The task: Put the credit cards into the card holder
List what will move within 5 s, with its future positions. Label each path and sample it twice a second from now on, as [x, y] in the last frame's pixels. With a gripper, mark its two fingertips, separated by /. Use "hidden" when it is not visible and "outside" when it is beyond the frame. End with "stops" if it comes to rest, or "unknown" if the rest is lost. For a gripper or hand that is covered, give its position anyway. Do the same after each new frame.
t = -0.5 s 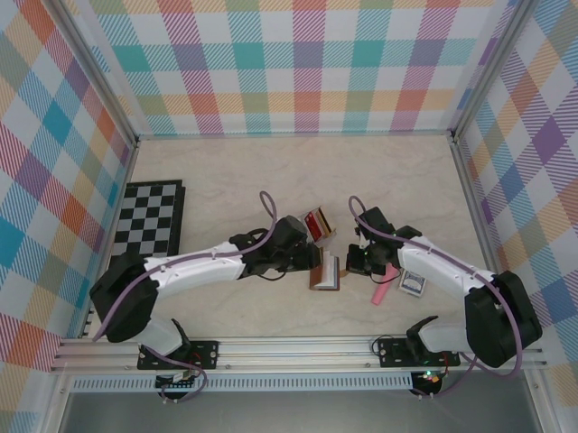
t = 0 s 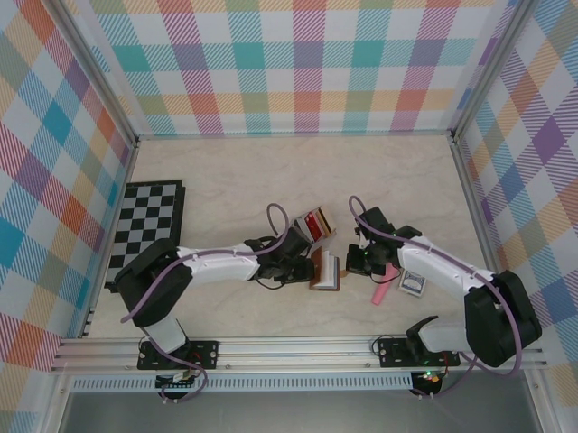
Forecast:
robot's left gripper: [299, 275]/[310, 274] [307, 275]/[320, 274] [310, 275]/[326, 274] [310, 275]/[324, 275] [313, 275]/[327, 276] [314, 275]/[327, 275] [314, 275]/[327, 275] [313, 275]/[327, 275] [270, 251]/[295, 250] [180, 236]/[214, 225] [160, 234]/[193, 224]
robot's right gripper: [349, 269]/[349, 269] [349, 267]/[349, 267] [349, 267]/[349, 267] [348, 267]/[349, 267] [341, 269]/[341, 269] [339, 270]/[339, 270] [338, 271]/[338, 271] [336, 269]/[341, 270] [367, 230]/[399, 237] [394, 226]/[428, 228] [388, 213]/[419, 214]

